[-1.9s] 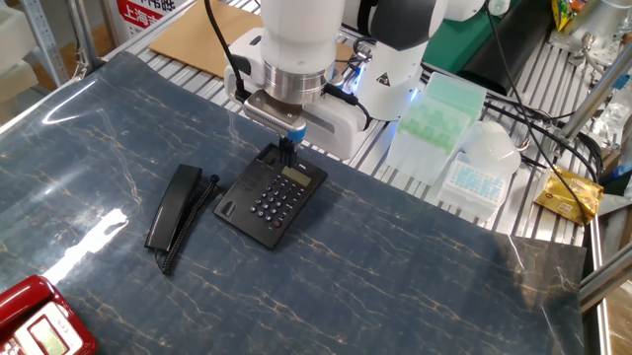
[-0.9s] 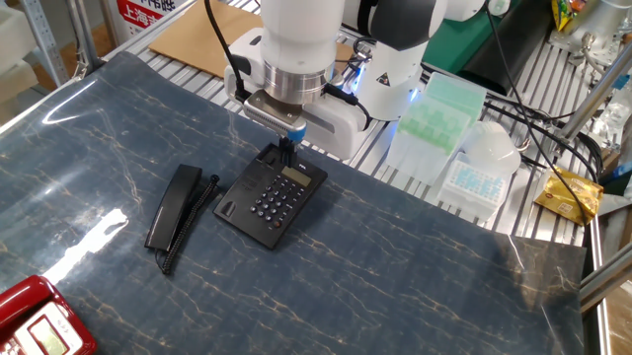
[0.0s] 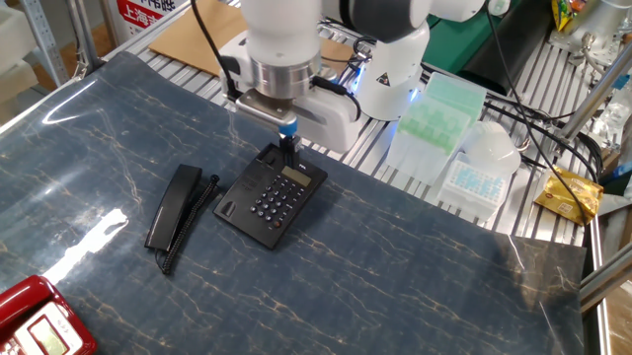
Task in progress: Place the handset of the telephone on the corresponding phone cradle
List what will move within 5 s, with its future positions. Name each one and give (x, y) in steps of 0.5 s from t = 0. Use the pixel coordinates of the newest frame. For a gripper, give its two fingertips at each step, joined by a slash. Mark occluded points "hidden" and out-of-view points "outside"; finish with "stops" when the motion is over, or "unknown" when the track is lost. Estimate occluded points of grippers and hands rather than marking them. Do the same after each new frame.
gripper: (292, 165)/(292, 165) (291, 165)/(291, 165) (280, 166)/(280, 166) (264, 169)/(264, 169) (258, 169)/(258, 169) (258, 169)/(258, 169) (257, 168)/(257, 168) (256, 167)/(256, 167) (255, 168)/(255, 168) (227, 174)/(227, 174) (198, 179)/(198, 179)

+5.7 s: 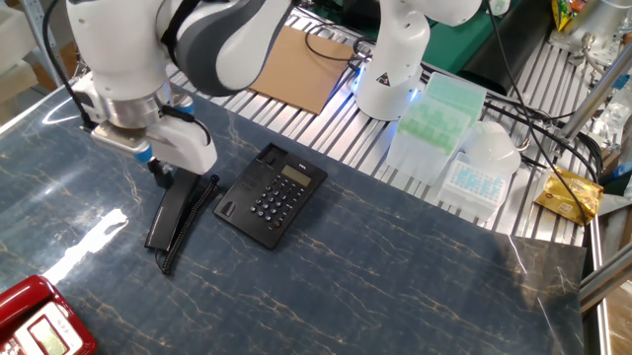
gripper: (166, 186)/(166, 186) (162, 190)/(162, 190) (162, 190)/(162, 190) (161, 189)/(161, 189) (161, 188)/(161, 188) (162, 187)/(162, 187) (162, 187)/(162, 187) (162, 187)/(162, 187) (142, 173)/(182, 191) (143, 166)/(181, 180) (151, 171)/(189, 183)

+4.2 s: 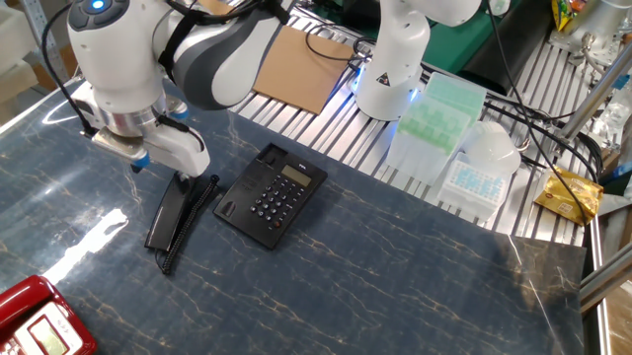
gripper: (142, 172)/(182, 190) (144, 167)/(182, 180) (152, 172)/(190, 185) (153, 179)/(191, 191) (154, 183)/(193, 195) (155, 186)/(193, 198) (155, 186)/(193, 199) (156, 186)/(194, 199) (158, 183)/(194, 199) (158, 187)/(194, 202) (158, 189)/(194, 204)

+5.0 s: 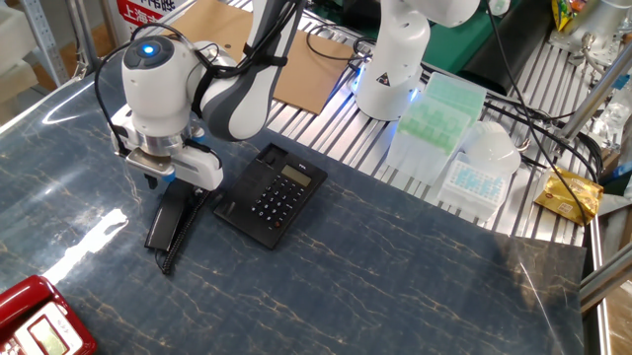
black telephone handset: (174, 207) (174, 207) (171, 206) (169, 206) (168, 199) (177, 186) (185, 178) (186, 175) (186, 174) (186, 174) (195, 173)
gripper: (158, 189)/(194, 204) (158, 189)/(194, 204) (158, 189)/(194, 204) (158, 189)/(194, 204) (167, 189)/(185, 197) (173, 174)/(190, 183) (184, 164)/(201, 174) (188, 160)/(204, 170) stops

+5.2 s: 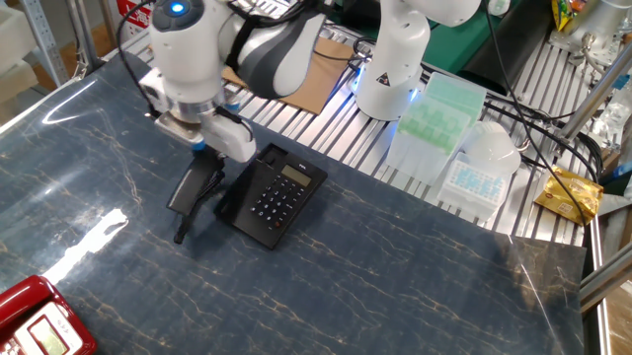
black telephone handset: (200, 172) (223, 166) (233, 165) (244, 172) (246, 175) (247, 177) stops
gripper: (201, 158)/(218, 168) (225, 151)/(240, 162) (236, 153)/(251, 164) (248, 159)/(262, 170) (250, 162)/(265, 173) (250, 164)/(264, 174) (250, 164)/(264, 175) (249, 164)/(264, 175) (249, 164)/(264, 175) (249, 164)/(264, 175) (242, 158)/(271, 180)

